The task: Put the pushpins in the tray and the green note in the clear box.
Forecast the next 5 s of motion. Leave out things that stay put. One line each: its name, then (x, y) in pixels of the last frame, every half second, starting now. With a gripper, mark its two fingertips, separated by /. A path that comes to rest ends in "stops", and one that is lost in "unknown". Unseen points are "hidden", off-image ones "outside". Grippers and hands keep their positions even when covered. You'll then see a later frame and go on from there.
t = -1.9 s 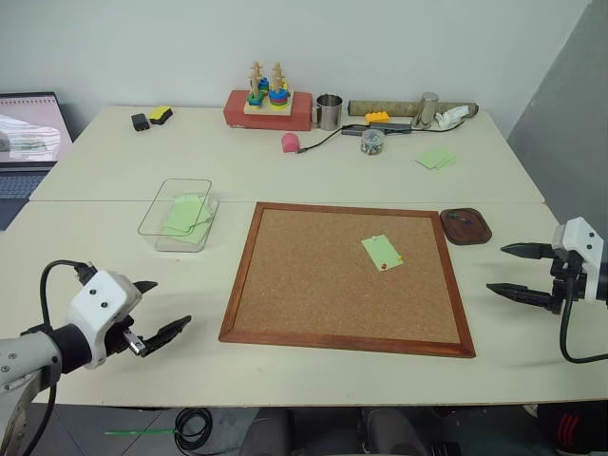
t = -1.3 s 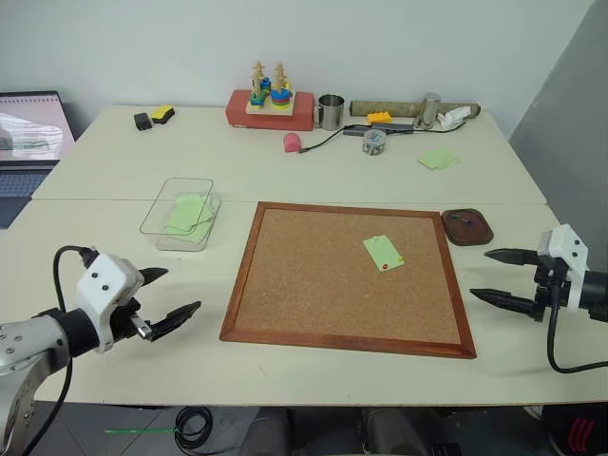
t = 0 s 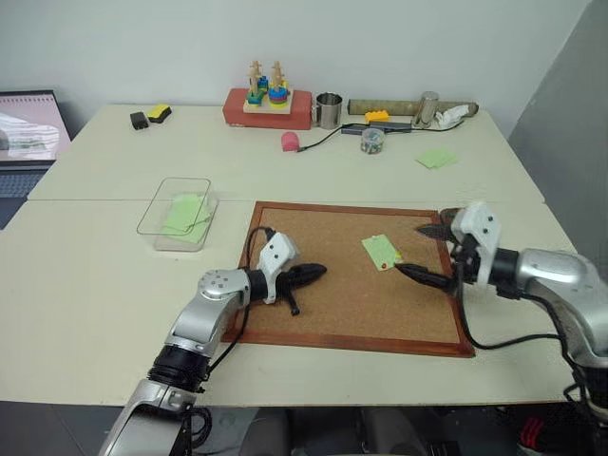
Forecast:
right gripper: (414, 229)/(393, 264) (395, 226)/(379, 250) (384, 230)/(374, 243) (372, 234)/(371, 237) (373, 231)/(371, 234) (374, 227)/(372, 230) (395, 221)/(393, 224) (447, 216)/(446, 219) (462, 219)/(459, 222) (468, 197)/(447, 212) (431, 231)/(411, 250)

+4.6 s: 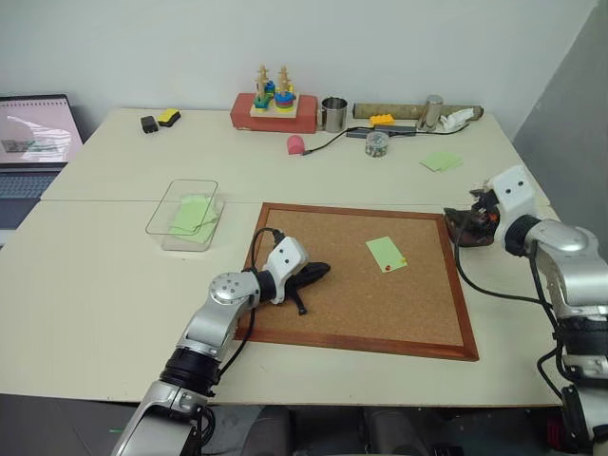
yellow pushpin: (403, 259) (403, 259) (403, 259) (402, 259) (402, 251) (403, 242) hidden hidden hidden (466, 228) (466, 228)
right gripper: (469, 192)/(444, 209) (422, 240)/(403, 260) (409, 248)/(396, 261) (400, 256)/(397, 259) (401, 247)/(399, 250) (425, 231)/(423, 233) (462, 218)/(458, 222) (471, 217)/(460, 225) (450, 223)/(423, 241) (403, 248)/(383, 271) (389, 260)/(383, 268)

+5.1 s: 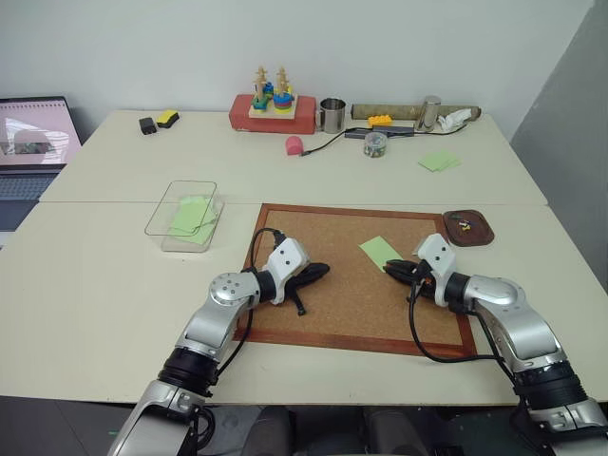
green note: (382, 254) (383, 253) (373, 227) (365, 204) (352, 209) (345, 210) (342, 218) (340, 218) (334, 214) (275, 192) (161, 178)
red pushpin: (388, 267) (387, 263) (380, 240) (373, 221) (366, 224) (365, 218) (378, 199) hidden hidden hidden hidden
left gripper: (330, 267)/(330, 270) (330, 267)/(330, 270) (340, 251)/(341, 252) (352, 231)/(355, 230) (351, 212)/(357, 207) (352, 208)/(355, 205) (350, 216)/(352, 214) (349, 216)/(351, 214) (343, 213)/(345, 211) (282, 192)/(284, 191) (163, 175)/(168, 174)
right gripper: (387, 262)/(383, 268) (386, 259)/(383, 263) (378, 237)/(376, 241) (371, 218)/(369, 222) (364, 220)/(361, 225) (363, 215)/(360, 219) (393, 200)/(390, 204) (464, 222)/(461, 224) (472, 216)/(462, 224) (445, 177)/(414, 208) (359, 181)/(345, 230)

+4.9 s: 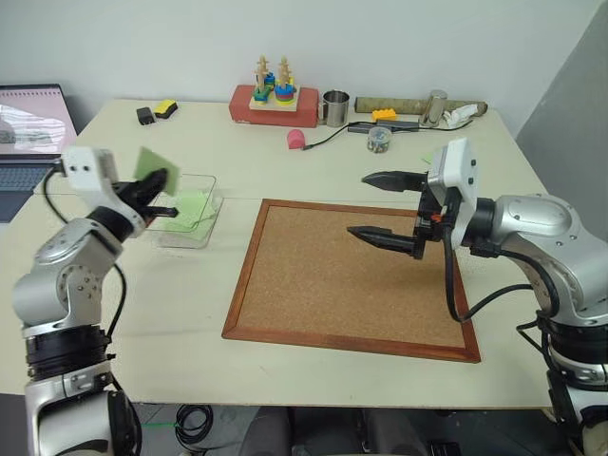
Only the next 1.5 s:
green note: (157, 171) (179, 205) (182, 214) (181, 215)
left gripper: (164, 171)/(167, 170) (159, 189)/(174, 191) (152, 202)/(184, 219) (161, 217)/(190, 252)
right gripper: (361, 180)/(347, 229) (352, 187)/(338, 235) (388, 199)/(373, 246) (443, 213)/(427, 258)

